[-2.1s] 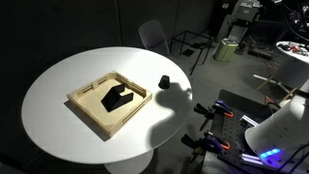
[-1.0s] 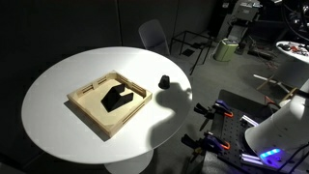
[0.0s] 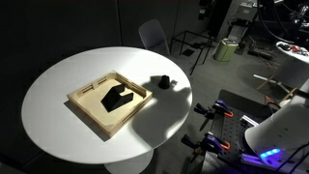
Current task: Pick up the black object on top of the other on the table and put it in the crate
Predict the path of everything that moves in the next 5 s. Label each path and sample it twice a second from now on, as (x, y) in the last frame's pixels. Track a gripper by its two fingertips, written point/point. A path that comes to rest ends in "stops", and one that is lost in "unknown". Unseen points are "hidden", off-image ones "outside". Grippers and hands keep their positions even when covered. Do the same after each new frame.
gripper: (207, 18)/(201, 21) (191, 28)/(185, 32) (181, 43)/(175, 49) (180, 49)/(174, 55) (177, 47)/(172, 53) (167, 49)/(162, 56) (168, 59)/(165, 66) (169, 65)/(167, 72) (167, 67)/(166, 76) (167, 70)/(167, 79) (166, 74)/(166, 83)

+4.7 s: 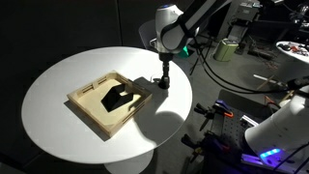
small black cone-shaped object: (165, 81) (165, 81) (165, 81) (165, 80) (163, 71) (155, 62) (145, 54) (141, 57) (141, 58) (137, 64) (128, 73)
gripper: (166, 71)/(166, 80) (167, 75)/(166, 85) (167, 78)/(166, 84) (167, 77)/(166, 83) (165, 69)/(164, 76) (162, 57)/(160, 63) (149, 51)/(147, 57) (145, 56)/(143, 62) (145, 56)/(143, 62) (139, 62)/(137, 69) (129, 74)/(128, 82)

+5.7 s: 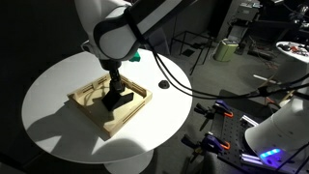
small black cone-shaped object: (115, 87) (115, 87) (114, 89) (107, 100) (100, 104) (97, 105) stops
gripper: (119, 81)/(120, 90) (117, 81)/(120, 89) (117, 81)/(120, 89) (117, 79)/(121, 91) (117, 76)/(121, 89) (132, 70)/(131, 82) (148, 70)/(141, 82) (164, 64)/(154, 75) (173, 52)/(161, 61) (169, 45)/(158, 54) (167, 45)/(156, 53)

